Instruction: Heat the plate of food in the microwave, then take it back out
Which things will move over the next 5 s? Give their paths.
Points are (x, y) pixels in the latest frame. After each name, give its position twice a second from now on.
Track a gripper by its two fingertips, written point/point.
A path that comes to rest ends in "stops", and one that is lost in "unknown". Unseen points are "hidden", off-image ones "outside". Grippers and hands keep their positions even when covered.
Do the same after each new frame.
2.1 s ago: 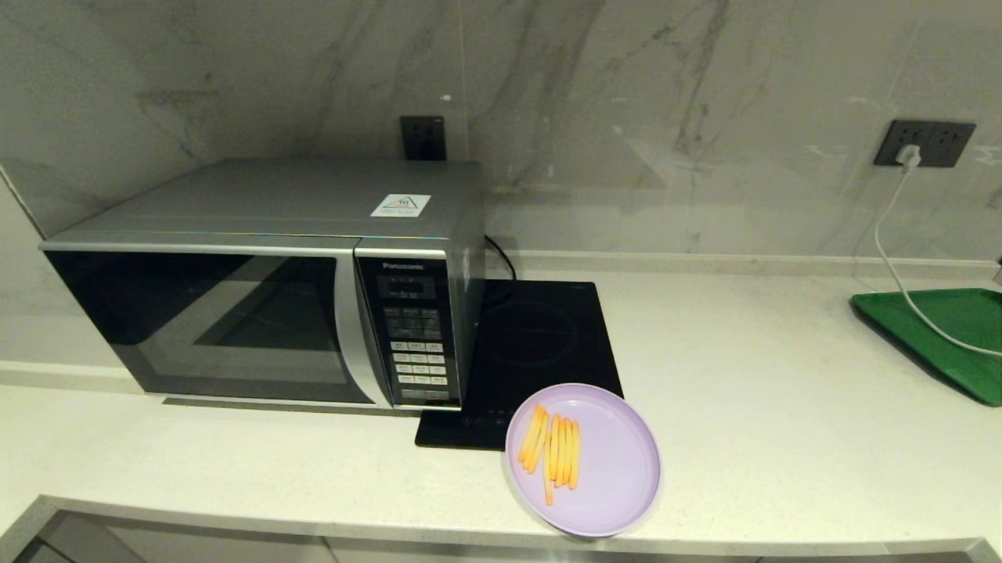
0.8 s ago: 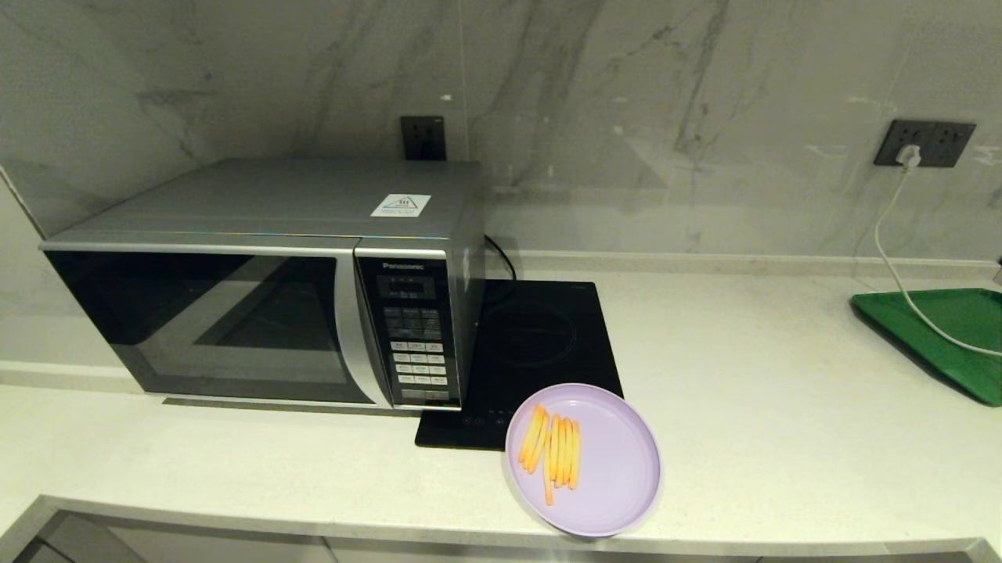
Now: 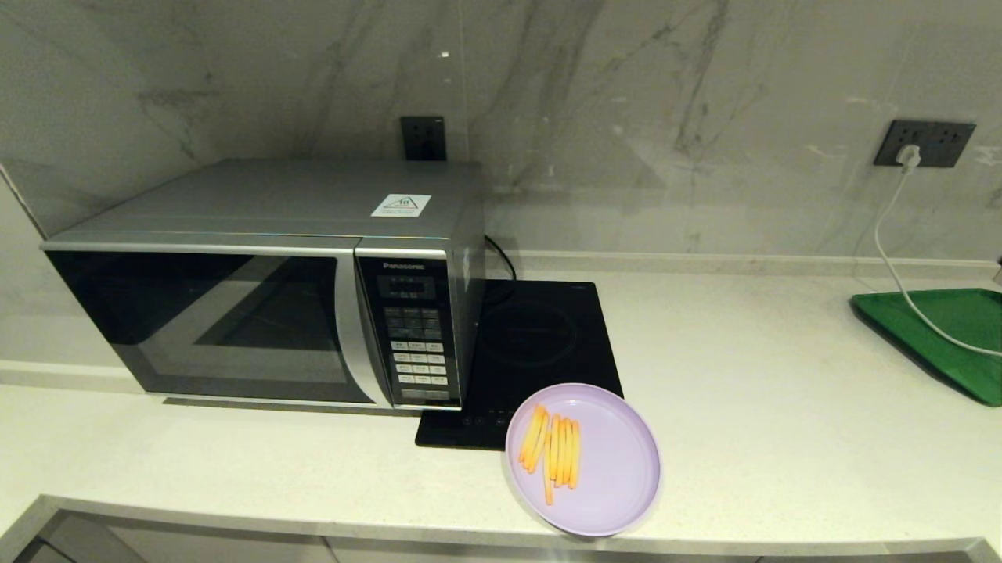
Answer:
robot's left gripper: outside (20, 515)/(19, 518) (249, 555)/(248, 558) (305, 359)/(307, 364) (274, 387)/(265, 398) (314, 377)/(308, 398) (323, 352)/(323, 388) (342, 350)/(341, 391) (347, 343)/(352, 386) (361, 360)/(365, 405) (364, 366)/(365, 413)

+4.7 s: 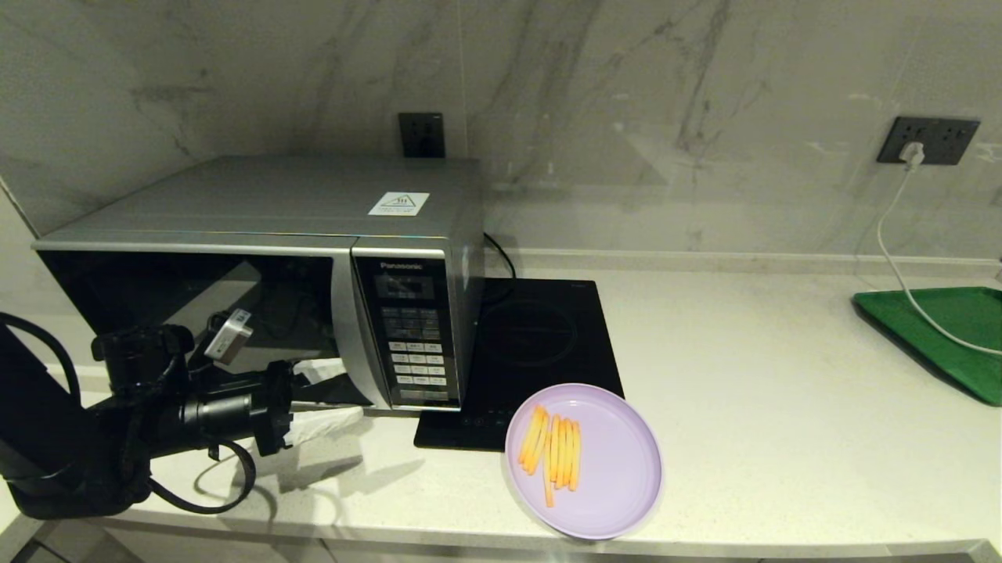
robot's left gripper: (362, 364)/(365, 410) (367, 368)/(367, 413) (370, 374)/(367, 414) (362, 383)/(356, 420) (329, 396)/(322, 433) (222, 385)/(232, 421) (87, 271)/(86, 283) outside (45, 119)/(49, 120) (212, 208)/(215, 208) (272, 218)/(274, 218)

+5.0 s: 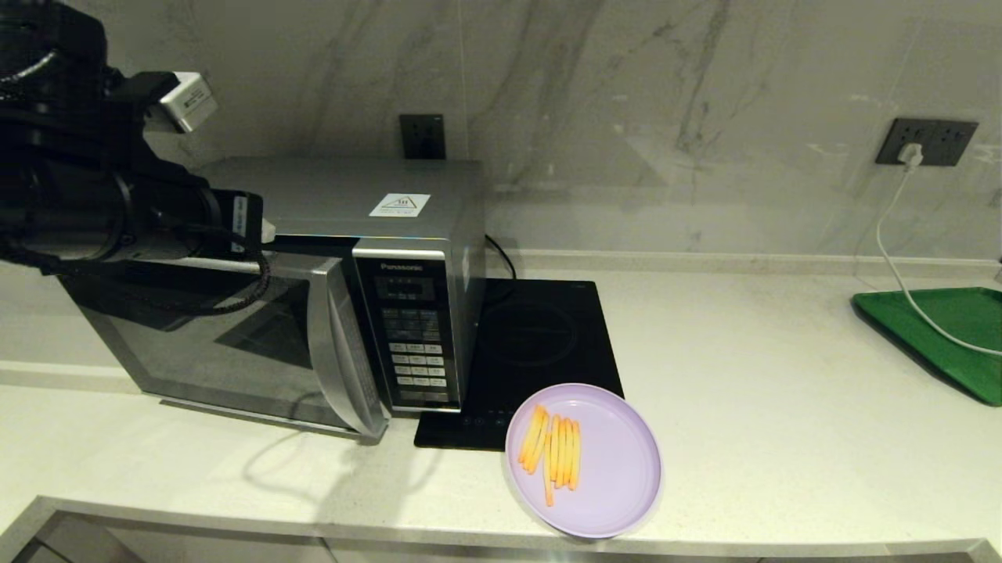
microwave door: (222, 336) (222, 337) (215, 350) (168, 406) (86, 418) (65, 412) (58, 405) (55, 397) stops
robot's left gripper: (272, 218)/(274, 218) (300, 229)/(302, 229) (294, 256)/(297, 256) (233, 308)/(236, 308) (112, 302)/(115, 303) outside outside outside outside (253, 431)/(256, 431) (433, 466)/(435, 466)

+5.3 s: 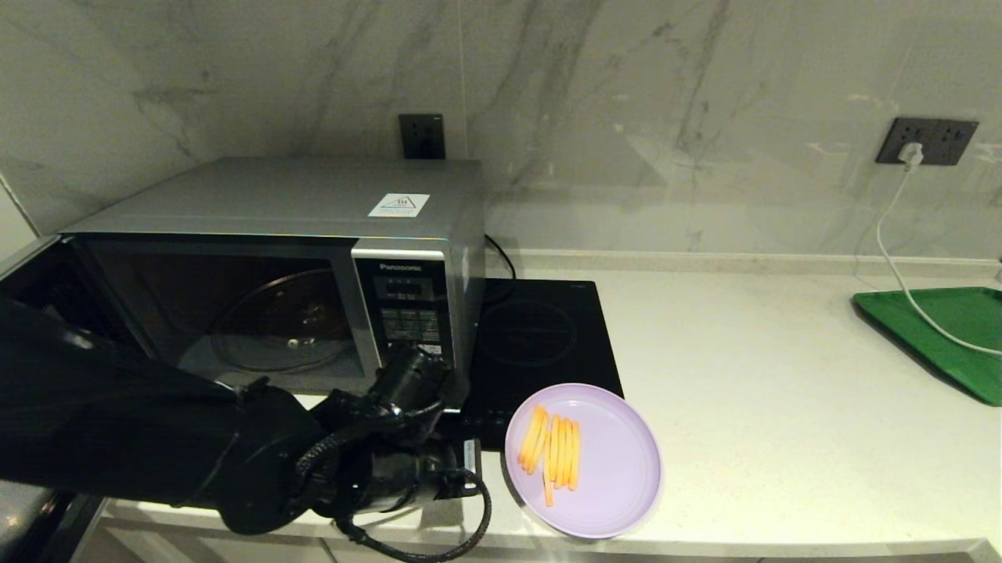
purple plate: (584, 460) (584, 460) (584, 460) (584, 460) (584, 460) (579, 464) (566, 478) (564, 494) (568, 505) (553, 500) (521, 492)
french fries: (551, 450) (551, 450) (551, 450) (551, 450) (551, 450) (547, 453) (537, 463) (532, 477) (533, 485) (519, 483) (489, 477)
robot's left gripper: (462, 462)/(464, 462) (470, 476)/(472, 476) (457, 466)/(499, 465) (465, 465)/(530, 464) (460, 468)/(533, 469) (452, 472)/(526, 473) (466, 482)/(501, 483) (482, 478)/(488, 478) (491, 478)/(494, 478) (483, 473)/(486, 472) (441, 476)/(444, 475)

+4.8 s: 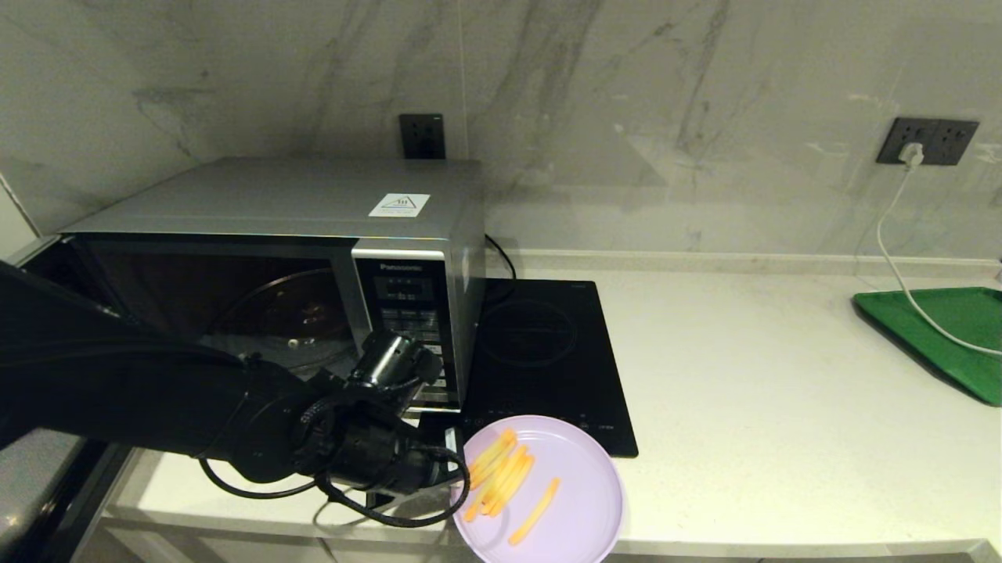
purple plate: (537, 496) (495, 489) (425, 498) (324, 508) (255, 477) (248, 435) (268, 382) (286, 332) (280, 321) (278, 314) (288, 321)
french fries: (504, 480) (464, 473) (397, 487) (302, 502) (229, 477) (222, 436) (244, 388) (264, 343) (257, 335) (255, 329) (268, 334)
robot's left gripper: (458, 475)/(461, 474) (414, 468)/(417, 466) (341, 489)/(344, 487) (233, 517)/(236, 515) (154, 501)/(157, 498) (164, 448)/(166, 445) (188, 398)/(190, 395) (227, 356)/(229, 354) (226, 348)/(227, 345) (227, 343)/(229, 340) (238, 343)/(239, 340)

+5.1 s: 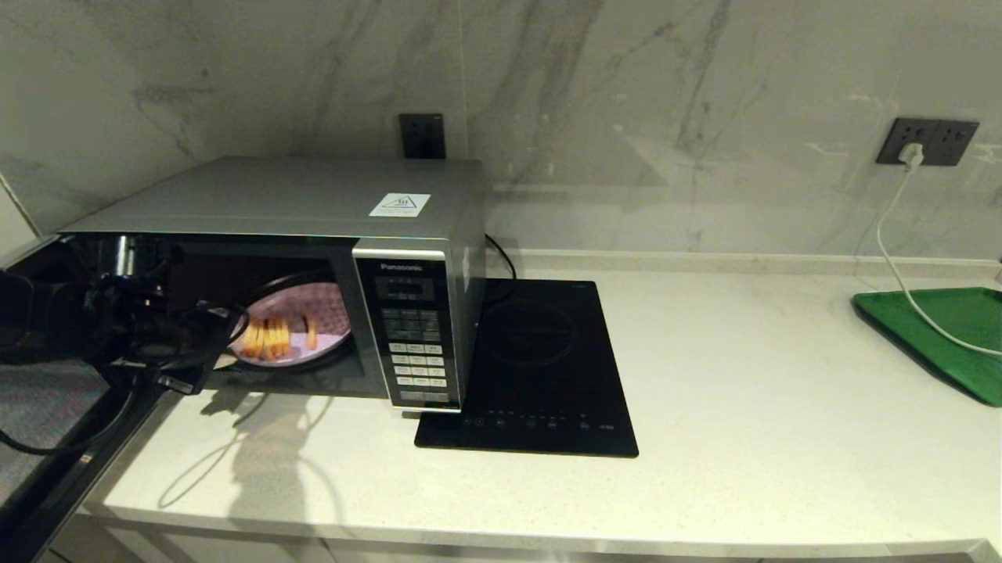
microwave door: (48, 386) (48, 386) (48, 386) (48, 386) (48, 386) (48, 386) (48, 386) (52, 392) (74, 411) (144, 395) (221, 347)
robot's left gripper: (239, 346)/(246, 333) (228, 349)/(251, 303) (201, 423)/(245, 358) (92, 428)/(127, 393) outside outside outside outside outside (96, 355)/(99, 354) (60, 284)/(64, 284)

